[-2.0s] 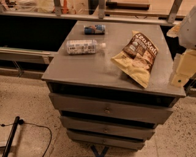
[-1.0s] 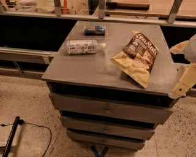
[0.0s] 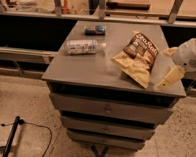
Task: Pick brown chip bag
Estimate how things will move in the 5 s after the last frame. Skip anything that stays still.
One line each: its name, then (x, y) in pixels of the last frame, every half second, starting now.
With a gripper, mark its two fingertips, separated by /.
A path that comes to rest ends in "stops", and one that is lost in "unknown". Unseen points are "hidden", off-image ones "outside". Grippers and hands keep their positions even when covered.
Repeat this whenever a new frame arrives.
brown chip bag: (138, 58) (138, 58) (138, 58) (138, 58) (138, 58) (136, 57) (135, 56) (132, 55) stops
robot gripper with yellow fingers: (156, 89)/(161, 53) (151, 84)/(167, 54) (149, 78)/(173, 54) (142, 84)/(164, 59) (135, 89)/(155, 63) (128, 87)/(149, 61) (124, 85)/(146, 61) (124, 81)/(140, 65) (126, 80)/(137, 70) (127, 70)/(136, 63) (123, 63)/(134, 55)

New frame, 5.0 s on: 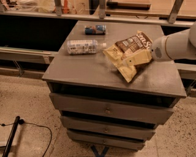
brown chip bag: (132, 55) (132, 55) (132, 55) (131, 55) (130, 54) (131, 52) (132, 50) (132, 50) (132, 50) (132, 49) (131, 48)
robot gripper with yellow fingers: (123, 63)/(134, 55) (119, 64)/(131, 53) (114, 66)/(127, 52) (113, 68)/(127, 52) (116, 67)/(127, 54) (119, 63)/(126, 55) (121, 60)/(126, 55) (121, 60)/(126, 55) (122, 60)/(127, 55) stops

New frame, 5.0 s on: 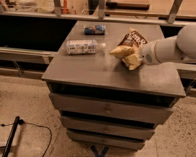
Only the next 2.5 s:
brown chip bag: (131, 48) (139, 37) (141, 34) (140, 35) (138, 35) (133, 43)
robot gripper with yellow fingers: (123, 59)/(127, 54) (139, 46)/(141, 39) (148, 40)/(149, 34) (154, 39)/(154, 33) (160, 38)/(159, 31) (153, 45)/(151, 38)

